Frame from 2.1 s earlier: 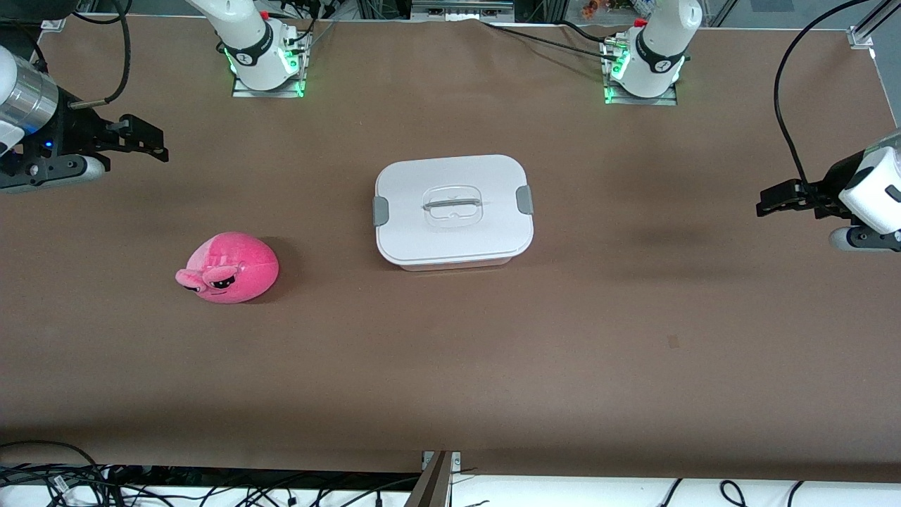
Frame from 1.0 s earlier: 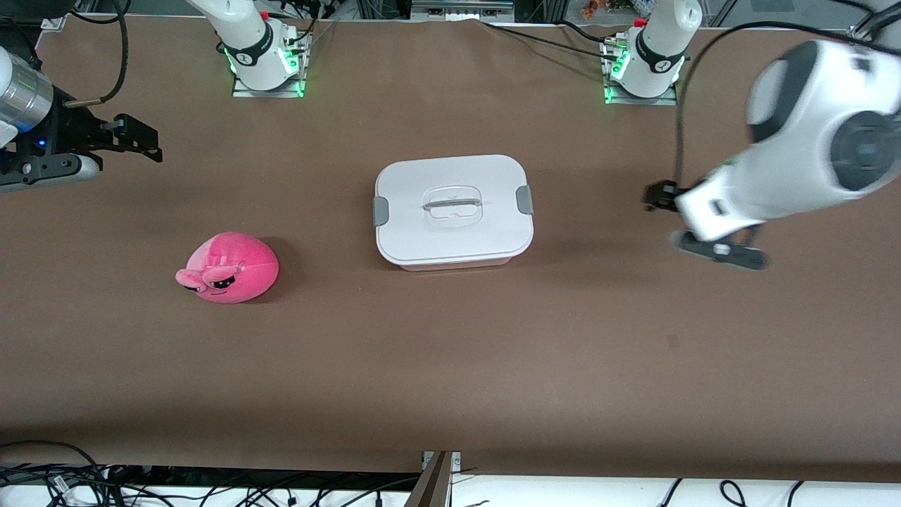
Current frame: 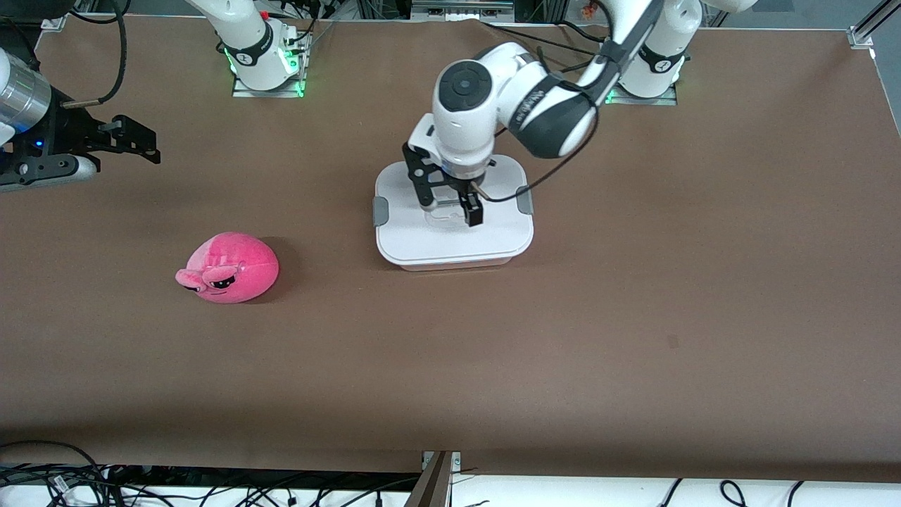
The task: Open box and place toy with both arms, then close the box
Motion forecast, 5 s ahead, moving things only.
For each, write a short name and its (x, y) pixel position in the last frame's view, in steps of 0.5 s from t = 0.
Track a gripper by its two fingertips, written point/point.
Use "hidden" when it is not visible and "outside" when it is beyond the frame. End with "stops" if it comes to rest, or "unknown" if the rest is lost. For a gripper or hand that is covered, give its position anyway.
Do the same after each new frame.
white box lid with grey clips: (453, 208) (453, 208) (453, 208) (454, 208) (463, 211) (550, 248) (692, 268) (758, 265) (769, 261) stops
robot's left gripper: (456, 182)/(470, 219) (446, 183)/(454, 219) (449, 193)/(452, 215) (452, 200)/(453, 202) (455, 194)/(456, 197) (543, 224)/(545, 227) (700, 259)/(703, 262) (775, 255)/(777, 258) (783, 251)/(786, 254) stops
robot's right gripper: (100, 166)/(155, 159) (100, 167)/(155, 160) (101, 172)/(156, 165) (101, 173)/(156, 166) (100, 173)/(155, 166) (99, 174)/(155, 166) (99, 174)/(154, 166) (99, 174)/(154, 167) (137, 209)/(185, 202) (182, 242)/(224, 237) (194, 259)/(232, 254)

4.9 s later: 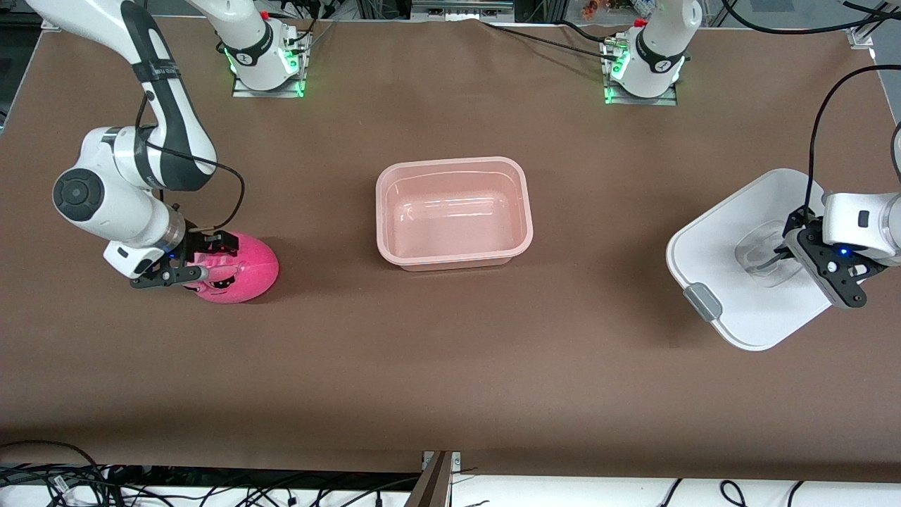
white box lid with grey clips: (766, 259) (765, 259) (764, 259) (763, 258) (762, 258) (762, 258) (762, 258) (760, 258) (760, 258) (760, 258) (733, 255)
pink plush toy: (229, 268) (231, 269) (227, 273) (267, 256) (345, 225) (399, 204) (414, 201) (421, 220) (426, 222) (439, 222) (446, 221)
robot's right gripper: (192, 258)/(231, 252) (208, 261)/(222, 258) (204, 267)/(207, 266) (244, 249)/(247, 247) (322, 217)/(323, 213) (407, 185)/(407, 181) (409, 186)/(409, 183) (414, 211)/(414, 208) (419, 221)/(418, 217) (440, 238)/(443, 211) (446, 241)/(454, 203)

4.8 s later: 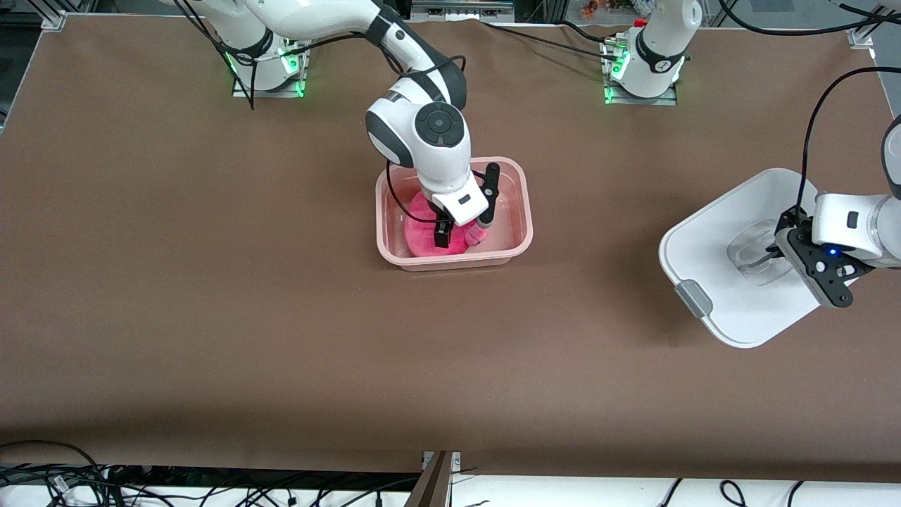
white box lid with grey clips: (760, 258) (697, 251) (603, 239) (497, 220) (459, 209) (450, 211) (448, 207) (447, 203) (449, 204) stops
robot's left gripper: (773, 250)/(776, 253) (742, 249)/(744, 253) (615, 234)/(616, 238) (486, 209)/(486, 212) (451, 195)/(452, 198) (450, 203)/(450, 206) (445, 199)/(446, 201) (444, 196)/(445, 199) (451, 197)/(451, 200) stops
robot's right gripper: (444, 242)/(451, 206) (428, 241)/(439, 202) (257, 260)/(294, 219) (154, 217)/(205, 186) (110, 167)/(168, 149) (88, 149)/(148, 134) (75, 157)/(134, 146) (60, 156)/(122, 146) stops

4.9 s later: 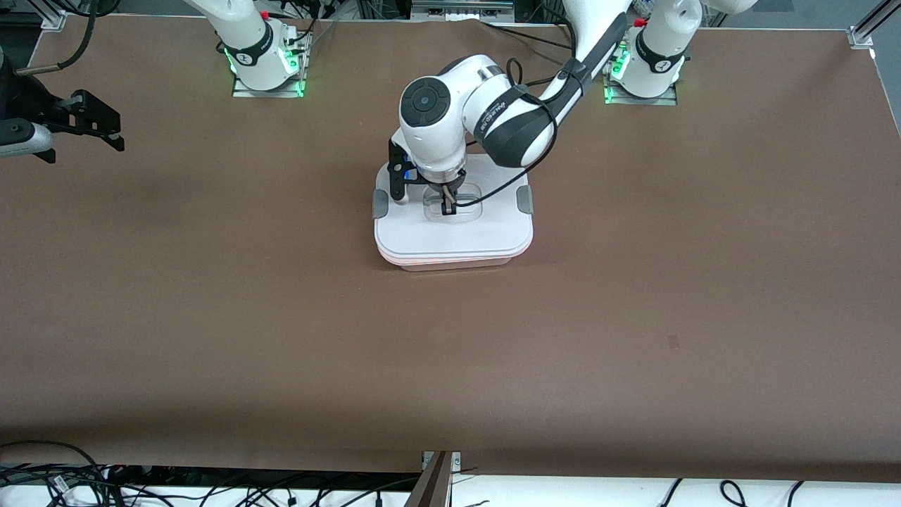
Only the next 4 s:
robot's left gripper: (452, 198)/(452, 201) (454, 201)/(455, 204) (454, 202)/(454, 205) (453, 204)/(453, 207) (462, 200)/(469, 227) (532, 239)/(561, 276) (685, 289)/(731, 316) (766, 269)/(825, 282) (765, 211)/(822, 210)

